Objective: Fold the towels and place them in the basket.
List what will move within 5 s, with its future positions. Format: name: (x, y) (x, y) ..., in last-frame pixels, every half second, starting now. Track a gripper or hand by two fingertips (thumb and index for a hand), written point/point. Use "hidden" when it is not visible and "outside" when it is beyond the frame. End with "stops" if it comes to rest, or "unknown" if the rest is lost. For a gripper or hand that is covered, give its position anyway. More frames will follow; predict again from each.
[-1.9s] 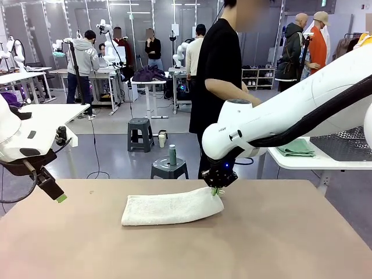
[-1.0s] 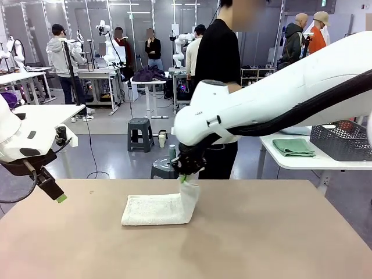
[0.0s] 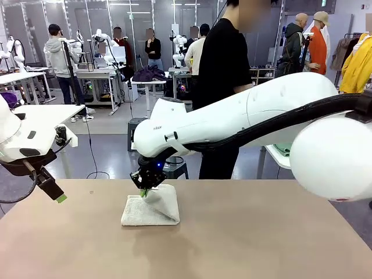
robot's right gripper: (143, 195)/(142, 195) (137, 197)/(134, 198) (140, 197)/(129, 197) (147, 194)/(125, 194) (148, 193)/(125, 193) (148, 193)/(125, 193) (148, 193)/(125, 193) (148, 193)/(125, 193) (147, 193)/(124, 193) (155, 182)/(133, 174) (172, 200)/(155, 185)

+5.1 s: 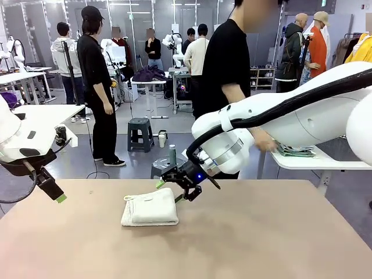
white towel: (151, 209) (151, 209) (151, 209) (148, 209) (147, 209) (145, 209) (152, 208) (185, 206) (232, 207) (267, 211) (277, 214)
green towel: hidden hidden (271, 109) (271, 109) (271, 109) (271, 109) hidden (280, 95) (278, 86) (257, 103) (239, 114)
hand on the left: (274, 144)/(272, 151) outside outside (250, 158)/(245, 165) (249, 152)/(244, 159) (247, 145)/(243, 152) outside outside (248, 129)/(242, 134) (251, 109)/(251, 115) (232, 114)/(233, 120)
hand on the right: outside outside outside outside (254, 107)/(258, 108) (262, 107)/(266, 106) (268, 103)/(274, 102) (274, 87)/(279, 83) (267, 76)/(271, 72) (249, 91)/(254, 89) (240, 101)/(242, 102)
robot's right gripper: (174, 201)/(156, 186) (180, 207)/(164, 192) (173, 211)/(159, 197) (167, 212)/(157, 203) (162, 209)/(160, 207) (160, 208)/(159, 207) (162, 207)/(161, 206) (199, 199)/(197, 198) (247, 204)/(245, 203) (289, 213)/(287, 213) (311, 213)/(308, 211)

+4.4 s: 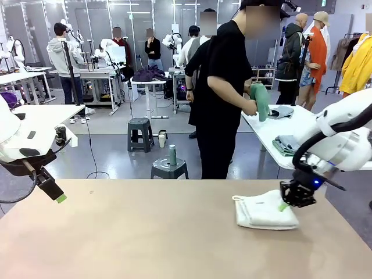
white towel: (266, 211) (275, 213) (284, 216) (293, 218) stops
green towel: (260, 101) (242, 112) (224, 123) (206, 134) (203, 143) (193, 157) (180, 169) (172, 172) (167, 172) (163, 187) (166, 237)
hand on the left: (255, 108)/(255, 115) (236, 113)/(236, 119) (217, 117)/(218, 123) (198, 122)/(199, 127) (188, 130)/(188, 136) (171, 139)/(171, 145) (153, 147)/(153, 153) (140, 144)/(140, 151) (128, 125)/(124, 133) (120, 131)/(114, 142) (130, 193)/(127, 204)
hand on the right: (251, 89)/(256, 86) (242, 99)/(245, 99) (233, 109)/(233, 112) (223, 119)/(221, 126) (222, 129)/(221, 137) (217, 139)/(215, 147) (205, 145)/(203, 153) (202, 142)/(202, 149) (208, 127)/(212, 134) (212, 134)/(217, 142) (209, 190)/(210, 202)
robot's left gripper: (62, 199)/(49, 181) (62, 199)/(49, 181) (62, 199)/(49, 181) (62, 199)/(49, 181) (62, 199)/(49, 181) (62, 199)/(49, 181) (62, 199)/(49, 181) (62, 199)/(49, 181) (62, 198)/(49, 180) (41, 175)/(32, 161) (28, 181)/(22, 166)
robot's right gripper: (281, 212)/(280, 211) (308, 212)/(307, 212) (321, 214)/(299, 206) (323, 201)/(297, 194) (314, 197)/(287, 191) (306, 191)/(280, 186) (308, 192)/(282, 186) (308, 191)/(282, 186) (306, 183)/(280, 180) (299, 145)/(278, 152) (288, 162)/(273, 174)

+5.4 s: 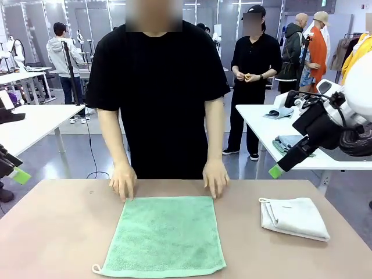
gray towel: (280, 112) (280, 112) (280, 112) hidden hidden (280, 112) (275, 115) (269, 120) (269, 116) (272, 118) (275, 123)
hand on the left: (134, 186)/(131, 199) (170, 165)/(171, 174) (192, 152)/(195, 158) outside outside outside (272, 108)/(270, 113) (266, 116)/(262, 123) (284, 107)/(282, 114) (281, 110)/(279, 117) (271, 118)/(268, 125)
hand on the right: (206, 184)/(214, 198) (216, 163)/(222, 172) (221, 150)/(227, 156) outside outside outside (264, 95)/(270, 95) outside (271, 90)/(277, 92) outside outside
robot's left gripper: (27, 181)/(22, 166) (30, 185)/(27, 169) (55, 220)/(67, 193) (67, 243)/(85, 212) (67, 243)/(84, 213) (84, 257)/(97, 229) (101, 270)/(110, 241) outside/(113, 253) outside/(115, 254) outside/(114, 256) outside/(114, 259)
robot's right gripper: (288, 162)/(273, 174) (284, 163)/(270, 176) (249, 179)/(242, 205) (231, 204)/(229, 235) (231, 202)/(229, 234) (230, 220)/(230, 252) (224, 241)/(224, 274) (219, 248)/outside (216, 249)/outside (214, 255)/outside (214, 259)/outside

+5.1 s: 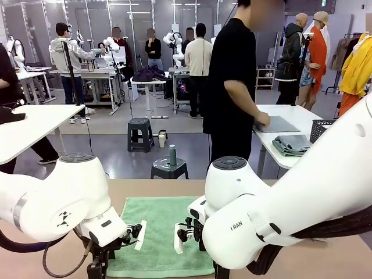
green towel: (166, 237) (165, 237) (165, 238) (165, 238) (164, 236) (164, 234) (165, 228) (166, 223) (168, 220) stops
gray towel: (276, 124) (272, 123) (269, 122) (269, 123) (268, 118) (270, 117) (271, 121) (282, 131) (295, 142) stops
hand on the left: (269, 120)/(266, 126) (280, 122)/(277, 128) (290, 124)/(287, 131) (288, 125)/(285, 131) (280, 122)/(276, 129) (264, 121)/(260, 128) (260, 119)/(257, 125) outside outside outside outside
hand on the right: outside outside (259, 110)/(263, 113) outside (261, 100)/(267, 102) (272, 107)/(279, 106) (272, 117)/(278, 116) outside outside outside outside
robot's left gripper: outside/(114, 260) outside/(112, 275) (112, 274)/(113, 271) (112, 272)/(113, 271) (113, 266)/(114, 264) (115, 255)/(115, 254) (116, 242)/(117, 240) (121, 217)/(121, 217) (125, 208)/(125, 208) stops
robot's right gripper: (215, 259)/outside (214, 264)/outside (213, 266)/(213, 277) (213, 270)/(213, 271) (210, 259)/(210, 261) (212, 256)/(212, 258) (210, 251)/(210, 253) (210, 224)/(209, 225) (212, 211)/(211, 212) (213, 206)/(213, 207) (209, 203)/(209, 204)

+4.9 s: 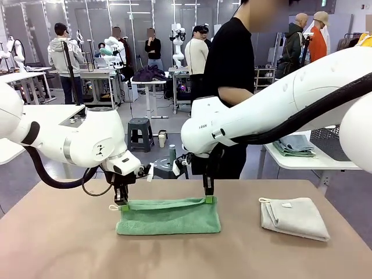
black plastic basket: (345, 141) (345, 141) (345, 141) (345, 141) (345, 141) (345, 141) (345, 141) (345, 141) (345, 141) (349, 133) hidden
hand on the left: outside (307, 140)/(303, 146) (309, 146)/(305, 152) (299, 151)/(295, 159) (270, 157)/(265, 163) (237, 153)/(231, 160) (245, 150)/(239, 157) (299, 151)/(295, 156) (300, 151)/(296, 157) (299, 153)/(295, 158) outside
robot's left gripper: (127, 209)/(127, 208) (129, 209)/(129, 207) (130, 209)/(133, 192) (130, 203)/(133, 186) (130, 202)/(132, 185) (125, 201)/(124, 184) (107, 197)/(97, 181) (79, 208)/(66, 192) (85, 207)/(73, 191) stops
robot's right gripper: (209, 201)/(209, 202) (209, 204)/(210, 206) (209, 195)/(209, 209) (209, 189)/(209, 204) (210, 188)/(210, 204) (213, 188)/(210, 203) (223, 186)/(208, 199) (224, 197)/(202, 205) (225, 200)/(203, 207) (228, 211)/(205, 216) (227, 216)/(205, 220)

